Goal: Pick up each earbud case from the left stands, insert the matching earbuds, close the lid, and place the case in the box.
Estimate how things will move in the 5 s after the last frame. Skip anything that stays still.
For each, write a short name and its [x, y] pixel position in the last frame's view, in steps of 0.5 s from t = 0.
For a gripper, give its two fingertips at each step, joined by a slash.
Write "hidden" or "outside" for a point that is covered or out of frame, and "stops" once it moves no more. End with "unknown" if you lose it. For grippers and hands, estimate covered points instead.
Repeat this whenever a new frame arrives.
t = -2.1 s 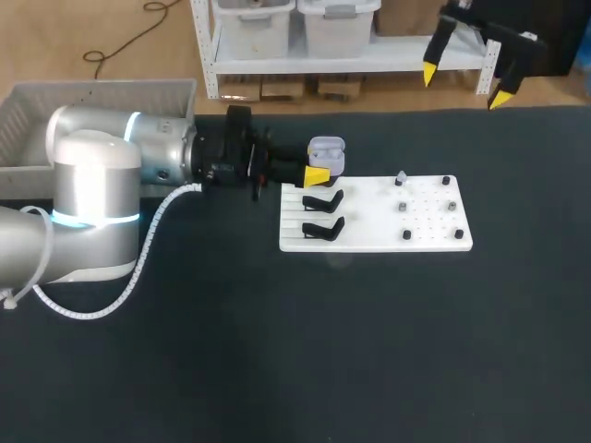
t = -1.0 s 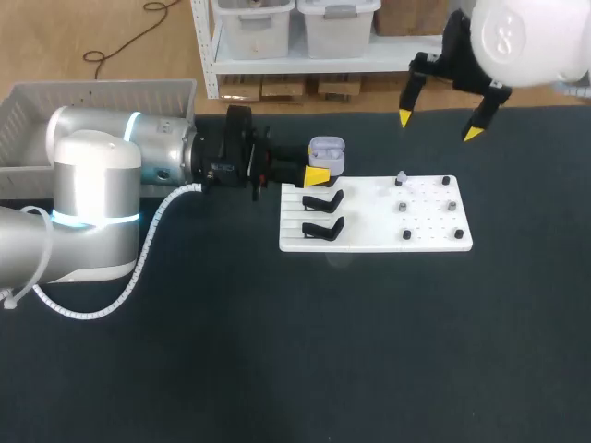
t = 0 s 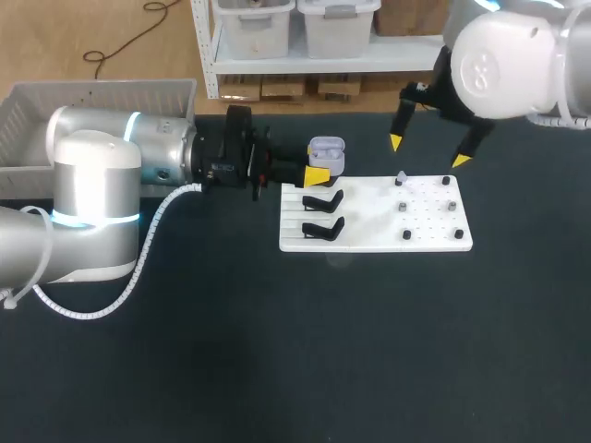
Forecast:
robot's right gripper: [399, 149]/[452, 165] [395, 155]/[447, 171] [391, 163]/[441, 181] [387, 172]/[435, 191] [390, 172]/[425, 186] [395, 174]/[415, 182] stops

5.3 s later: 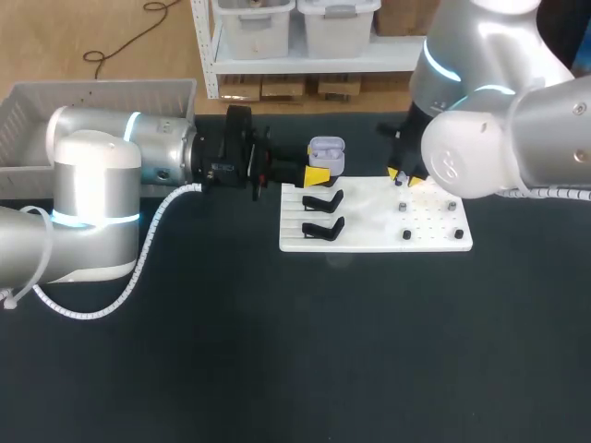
lavender earbud: [401, 177] [401, 177] [404, 173] [417, 172] [403, 161] [391, 154] [380, 139] [369, 121] [352, 122] [335, 124] [332, 132]
robot's right gripper: [397, 179]/[410, 184] [399, 180]/[407, 183] [400, 174]/[409, 178] [414, 173]/[424, 176] [401, 163]/[412, 164] [385, 156]/[395, 156] [384, 156]/[395, 156] [365, 124]/[375, 122] [338, 124]/[348, 121] [332, 127]/[341, 123] [323, 134]/[332, 130]

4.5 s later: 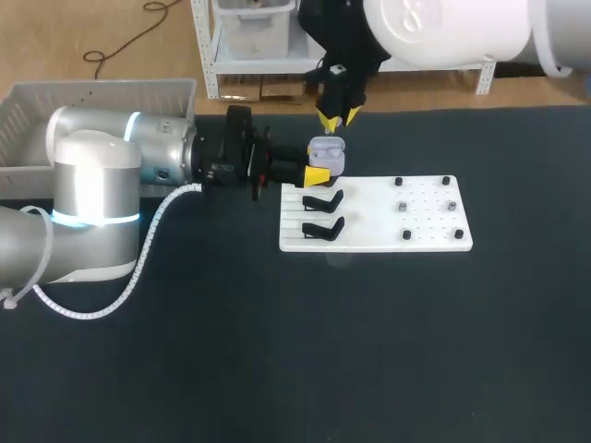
lavender earbud: [335, 124] [332, 132] [329, 140] [326, 146] [327, 146] [326, 147] [324, 146] [322, 147] [321, 148] stops
robot's right gripper: [332, 127]/[341, 123] [323, 134]/[332, 130] [322, 144]/[332, 140] [321, 149]/[331, 146] [321, 150]/[331, 146] [321, 149]/[330, 146] [320, 149]/[329, 145] [318, 150]/[327, 146] [317, 152]/[326, 148] [306, 148]/[336, 136] [330, 108]/[387, 107]

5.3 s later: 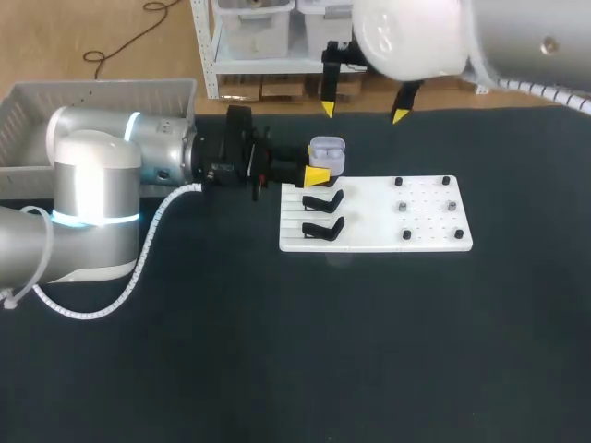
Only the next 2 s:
lavender earbud case: [326, 158] [326, 158] [326, 160] [318, 148] [231, 86]
robot's left gripper: [329, 161]/[328, 172] [329, 161]/[328, 172] [329, 161]/[328, 172] [321, 150]/[321, 161] [248, 91]/[250, 102]
robot's right gripper: [335, 115]/[392, 122] [332, 139]/[389, 140] [331, 127]/[390, 127] [361, 70]/[423, 72] [382, 87]/[441, 92]

